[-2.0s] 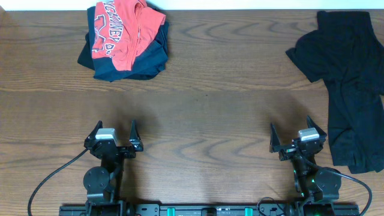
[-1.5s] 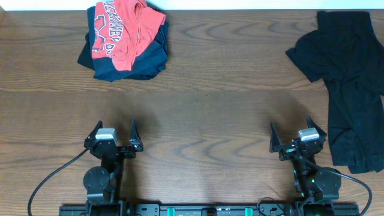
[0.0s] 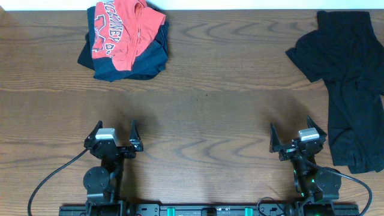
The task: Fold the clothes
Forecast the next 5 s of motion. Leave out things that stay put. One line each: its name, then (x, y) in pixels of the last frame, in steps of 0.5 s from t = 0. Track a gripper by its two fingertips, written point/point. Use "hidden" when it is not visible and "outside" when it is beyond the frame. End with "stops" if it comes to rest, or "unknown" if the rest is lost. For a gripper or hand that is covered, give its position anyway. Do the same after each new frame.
robot's left gripper: (102, 122)/(133, 120) (102, 122)/(133, 120) (102, 122)/(133, 120) (102, 122)/(134, 121) (108, 120)/(139, 121) (111, 120)/(142, 121) (105, 59)/(139, 65) (161, 42)/(189, 48) (169, 50)/(194, 55) (162, 68)/(187, 69) (160, 72)/(185, 73)
robot's right gripper: (272, 124)/(305, 117) (272, 124)/(305, 117) (272, 124)/(305, 117) (274, 122)/(308, 115) (275, 121)/(310, 114) (280, 117)/(316, 109) (281, 76)/(319, 65) (288, 27)/(323, 18) (302, 39)/(330, 38) (298, 62)/(318, 63) (299, 77)/(317, 80)

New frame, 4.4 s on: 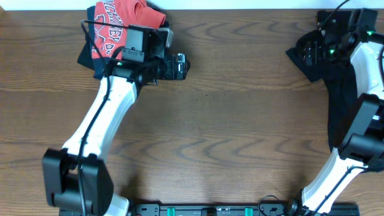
black t-shirt: (348, 81) (348, 81) (348, 81) (348, 81) (331, 86) (298, 95) (277, 103) (257, 110) (248, 113) stops
robot's left gripper: (164, 63)/(189, 65) (160, 72)/(185, 73) (160, 73)/(184, 73) (159, 72)/(182, 73) (128, 59)/(152, 56) (107, 64)/(132, 59) (103, 65)/(128, 59) (156, 65)/(180, 71) (180, 81)/(200, 89) (183, 81)/(203, 88) (184, 79)/(204, 87)
robot's right gripper: (300, 56)/(319, 56) (297, 73)/(317, 75) (302, 79)/(317, 83) (311, 76)/(311, 76) (270, 82)/(270, 82) (202, 131)/(202, 131) (202, 121)/(219, 110) (268, 75)/(288, 76) (272, 84)/(288, 85) (275, 84)/(286, 86) (277, 87)/(288, 90)

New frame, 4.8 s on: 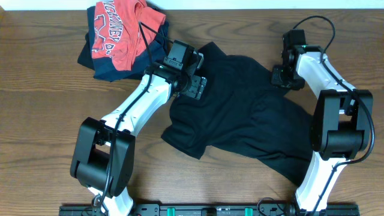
black t-shirt: (248, 113) (248, 113) (251, 108) (252, 106) stops
robot's right gripper: (277, 84)/(289, 86) (283, 82)/(283, 82) (285, 34)/(285, 34) (287, 13)/(287, 13) (274, 27)/(300, 30) (283, 69)/(314, 75) (301, 86)/(338, 93) (318, 121)/(341, 136) (312, 142)/(324, 150) (322, 142)/(330, 148) (321, 135)/(338, 150)

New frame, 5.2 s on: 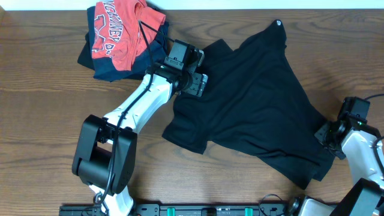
black t-shirt: (253, 106) (253, 106) (257, 104) (260, 102) stops
robot's left gripper: (185, 77)/(204, 84) (185, 77)/(204, 84) (185, 77)/(204, 84) (185, 75)/(205, 82) (182, 74)/(202, 79) (167, 77)/(188, 79) (169, 74)/(189, 75) stops
robot's right gripper: (325, 140)/(332, 146) (331, 129)/(331, 129) (373, 68)/(373, 68) (369, 77)/(378, 87) (337, 73)/(352, 88) (300, 93)/(320, 103) (295, 143)/(311, 157) (307, 158)/(317, 170) (308, 159)/(310, 161) (304, 149)/(315, 162) (315, 148)/(316, 150)

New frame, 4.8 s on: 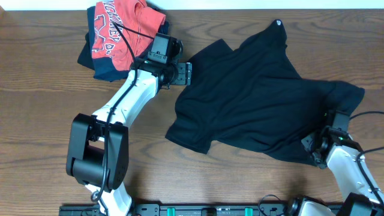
black t-shirt: (261, 101) (261, 101) (262, 102) (262, 103) (262, 103) (262, 103) (262, 103) (262, 103) (261, 103) (255, 107) (251, 110)
robot's left gripper: (170, 72)/(190, 74) (170, 77)/(190, 79) (170, 77)/(190, 79) (171, 77)/(191, 78) (190, 84)/(209, 92) (174, 101)/(193, 109) (174, 128)/(179, 130) (178, 137)/(179, 137) (173, 139)/(174, 138) (171, 154)/(171, 153) (149, 145)/(149, 144)
robot's right gripper: (311, 146)/(317, 153) (312, 155)/(312, 155) (316, 156)/(318, 157) (308, 146)/(312, 151) (296, 111)/(317, 122) (287, 99)/(308, 107) (286, 100)/(307, 107) (287, 99)/(307, 106) (287, 98)/(307, 105) (288, 93)/(308, 100) (289, 87)/(308, 94)

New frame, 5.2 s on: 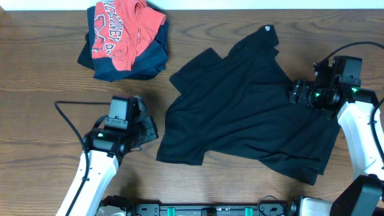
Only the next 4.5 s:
black t-shirt: (251, 110) (251, 110) (251, 110) (243, 106) (235, 103) (231, 103) stops
robot's left gripper: (152, 127)/(153, 127) (188, 90)/(190, 90) (206, 66)/(223, 75) (203, 71)/(221, 83) (170, 67)/(189, 67) (170, 82)/(186, 82) (200, 86)/(216, 91) (204, 91)/(221, 98) stops
robot's right gripper: (288, 92)/(307, 99) (284, 101)/(309, 110) (283, 104)/(309, 114) (283, 104)/(309, 114) (284, 101)/(310, 110) (292, 85)/(319, 95) (301, 75)/(323, 83) (307, 72)/(329, 79) (316, 66)/(334, 73) (318, 69)/(326, 73)

